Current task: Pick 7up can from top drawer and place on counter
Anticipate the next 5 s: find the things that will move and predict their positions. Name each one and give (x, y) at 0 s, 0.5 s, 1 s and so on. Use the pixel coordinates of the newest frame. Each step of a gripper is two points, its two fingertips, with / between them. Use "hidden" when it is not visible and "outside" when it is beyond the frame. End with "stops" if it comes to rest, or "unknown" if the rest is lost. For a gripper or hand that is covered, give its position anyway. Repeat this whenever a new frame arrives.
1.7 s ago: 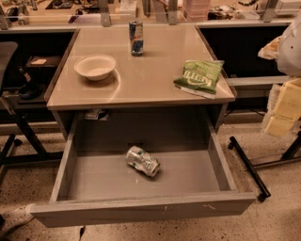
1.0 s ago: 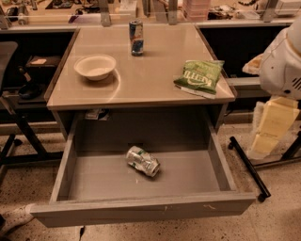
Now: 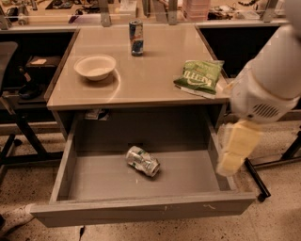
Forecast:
robot gripper with yellow fingers: (224, 173)/(224, 91) (204, 179)/(209, 104) (184, 184)/(194, 116) (166, 187)/(179, 125) (150, 185)/(166, 129) (135, 182)/(153, 133) (127, 181)/(147, 137) (125, 182)/(144, 142) (123, 187)/(143, 149) (124, 184)/(142, 151) (129, 180)/(141, 156)

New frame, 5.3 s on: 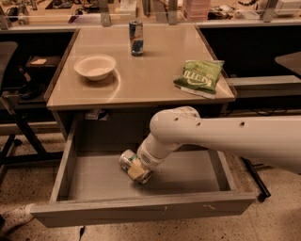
silver and green 7up can: (135, 167) (135, 163) (137, 151) (140, 131) (139, 108) (134, 88) (127, 76) (130, 72) (135, 70) (139, 70) (140, 69)
robot gripper with yellow fingers: (132, 177)/(139, 160) (133, 172)/(140, 156) (137, 158)/(142, 144) (143, 135)/(147, 122) (141, 110)/(145, 99) (135, 89)/(139, 79) (125, 75)/(130, 66) (128, 71)/(133, 63) (133, 71)/(139, 62) (137, 70)/(142, 62) (137, 72)/(143, 60)

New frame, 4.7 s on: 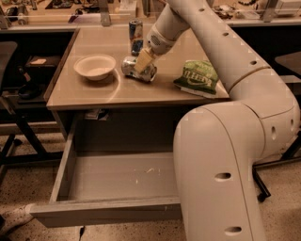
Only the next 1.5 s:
robot gripper with yellow fingers: (137, 70)/(142, 62) (137, 73)/(143, 60) (128, 74)/(141, 53) (140, 58)/(150, 39)

